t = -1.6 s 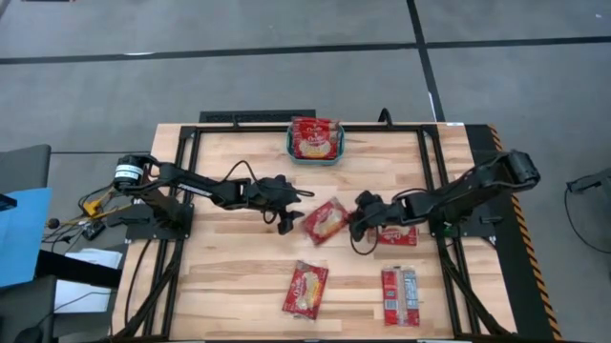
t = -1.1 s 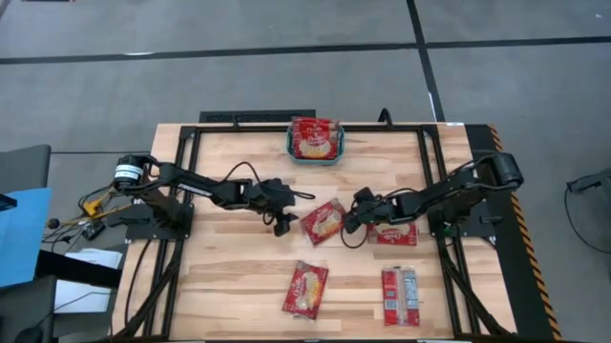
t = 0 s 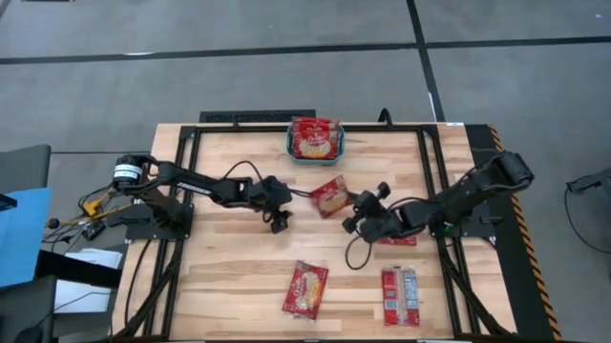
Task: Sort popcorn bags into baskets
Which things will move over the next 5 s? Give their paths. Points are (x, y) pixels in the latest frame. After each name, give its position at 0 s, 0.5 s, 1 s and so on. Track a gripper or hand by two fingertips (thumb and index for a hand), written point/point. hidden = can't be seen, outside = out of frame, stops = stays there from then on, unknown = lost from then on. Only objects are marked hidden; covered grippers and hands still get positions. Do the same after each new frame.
red popcorn bag: (330, 197) (338, 193) (346, 189) (347, 188) (335, 187) (329, 171) (314, 131) (315, 138) (317, 146) stops
hand on the left: outside outside outside outside outside outside (270, 335)/(260, 333) (277, 323)/(267, 320) (280, 320)/(271, 318) (281, 318)/(273, 320) (278, 308)/(271, 316)
robot's left gripper: (291, 201)/(294, 213) (310, 185)/(312, 199) (327, 180)/(328, 200) (337, 188)/(336, 195) (323, 189)/(323, 189) (310, 168)/(310, 168) (299, 138)/(299, 138) (302, 135)/(302, 136) (303, 140)/(302, 141) (306, 137)/(305, 140) (302, 127)/(300, 139)
robot's right gripper: (347, 194)/(347, 194) (363, 189)/(363, 189) (367, 180)/(367, 180) (363, 180)/(363, 180) (360, 182)/(365, 177) (355, 186)/(364, 177) (351, 179)/(359, 172) stops

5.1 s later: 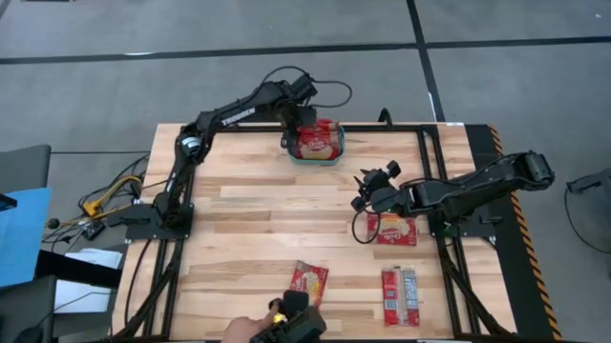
red popcorn bag: (305, 290) (305, 290) (305, 290) (305, 290) (306, 290) (306, 291) (306, 292) (306, 282) (306, 265) (307, 255) (307, 256)
robot's left gripper: (300, 123)/(299, 135) (299, 146)/(298, 152) (293, 177)/(292, 184) (284, 220)/(283, 229) (287, 230)/(288, 245) (299, 261)/(294, 277) (305, 260)/(298, 274) (305, 269)/(301, 276) (299, 254)/(299, 254) (302, 225)/(302, 225) (284, 224)/(284, 224)
robot's right gripper: (354, 176)/(361, 169) (349, 188)/(349, 187) (348, 216)/(350, 211) (346, 222)/(350, 215) (347, 225)/(350, 218) (347, 227)/(351, 219) (348, 221)/(352, 214) (349, 221)/(352, 215) (346, 219)/(349, 214) (336, 212)/(341, 201) (317, 230)/(319, 215)

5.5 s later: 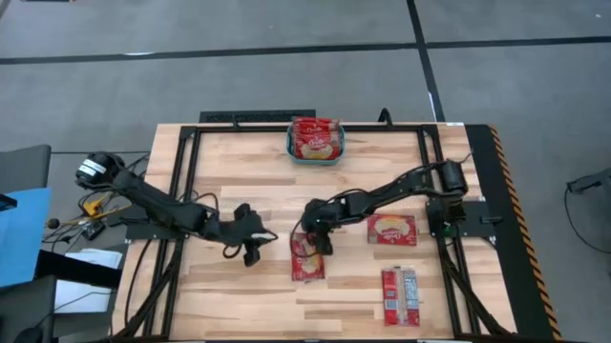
red popcorn bag: (307, 256) (309, 241) (310, 226) (312, 217) (315, 217) (315, 222) (306, 186) (310, 162) (316, 144) stops
robot's left gripper: (270, 232)/(272, 240) (267, 223)/(272, 235) (271, 207)/(277, 219) (285, 209)/(291, 218) (297, 216)/(303, 224) (298, 224)/(298, 224) (290, 177)/(290, 177) (299, 140)/(299, 140) (309, 132)/(309, 133) (307, 137)/(307, 138) (309, 139)/(309, 140)
robot's right gripper: (310, 243)/(309, 228) (317, 225)/(317, 224) (324, 203)/(326, 201) (321, 199)/(332, 187) (328, 196)/(339, 184) (334, 194)/(345, 182) (349, 189)/(360, 177) (353, 191)/(364, 179) (354, 189)/(366, 176) (353, 181)/(366, 170) (350, 180)/(362, 168)

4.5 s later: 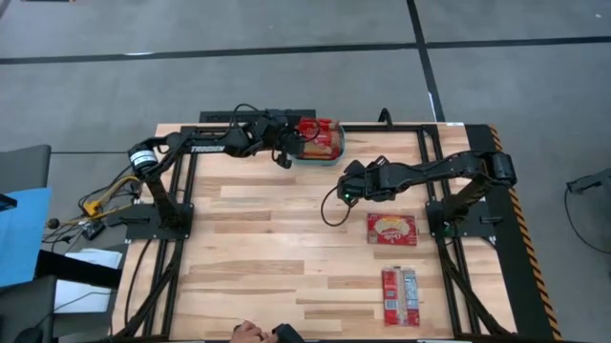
hand on the left: (276, 337)/(261, 331) (265, 335)/(253, 327) (255, 332)/(246, 323) (244, 330)/(239, 319) (249, 318)/(242, 305) (254, 307)/(246, 293) (257, 307)/(249, 292) (258, 309)/(251, 294) (258, 310)/(251, 295) (257, 311)/(250, 296) (254, 313)/(248, 298)
robot's left gripper: (307, 137)/(307, 138) (309, 139)/(309, 140) (308, 134)/(307, 142) (289, 101)/(294, 116) (277, 94)/(281, 101) (282, 98)/(286, 104) (285, 103)/(288, 109) (285, 104)/(288, 111) (285, 107)/(288, 113) stops
robot's right gripper: (353, 181)/(366, 170) (350, 180)/(362, 168) (336, 175)/(347, 163) (319, 159)/(323, 154) (316, 155)/(316, 155) (315, 157)/(315, 157) (318, 153)/(318, 153) (316, 151)/(316, 151) (315, 154)/(315, 152) (313, 156)/(314, 152) (311, 159)/(313, 151)

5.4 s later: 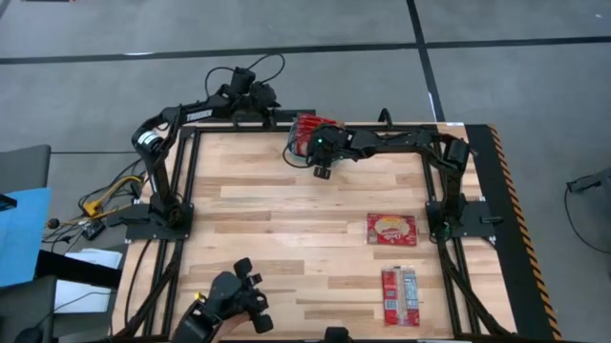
red popcorn bag: (392, 230) (392, 230) (392, 230) (392, 230) (392, 230) (392, 230) (390, 231) (381, 240) (372, 248) (366, 255) (366, 255)
hand on the left: (251, 315)/(245, 299) (243, 333)/(236, 316) outside outside outside outside outside outside outside outside outside
robot's left gripper: (282, 105)/(285, 112) (278, 111)/(280, 118) (294, 158)/(295, 166) (319, 190)/(319, 200) (343, 198)/(343, 211) (370, 206)/(371, 220) (374, 210)/(374, 223) (362, 218)/(362, 218) (343, 231)/(343, 231) (359, 233)/(357, 239) (356, 244)/(350, 252)
robot's right gripper: (313, 159)/(315, 149) (321, 161)/(324, 151) (354, 184)/(358, 176) (388, 219)/(393, 210) (400, 240)/(410, 231) (410, 253)/(419, 246) (412, 254)/(419, 247) (411, 252)/(418, 246) (407, 248)/(414, 242) (407, 249)/(413, 243) (394, 259)/(399, 254)

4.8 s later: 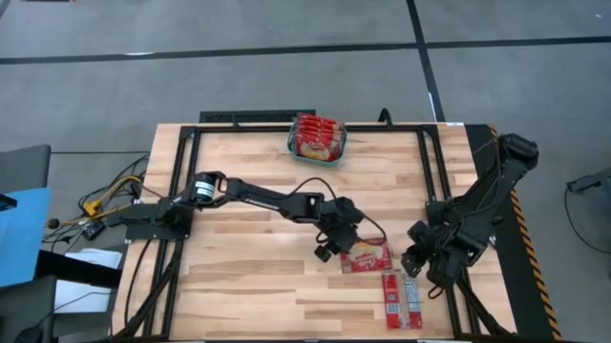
red popcorn bag: (366, 255) (366, 255) (365, 251) (363, 247) (363, 247) (367, 244) (363, 230) (354, 222) (354, 233) stops
robot's left gripper: (361, 242)/(353, 251) (349, 240)/(345, 247) (338, 267)/(335, 272) (353, 238)/(350, 244) (359, 218)/(355, 232) (355, 225)/(353, 233) (346, 209)/(346, 209) (332, 212)/(332, 213) (339, 206)/(341, 217) (350, 202)/(352, 217) (351, 217)/(351, 222)
robot's right gripper: (402, 254)/(408, 248) (391, 268)/(395, 264) (381, 239)/(385, 234) (375, 215)/(379, 210) (386, 228)/(390, 223) (386, 230)/(390, 226) (386, 229)/(390, 225) (382, 233)/(391, 227) (380, 236)/(389, 230) (379, 246)/(386, 241) (379, 246)/(386, 241)

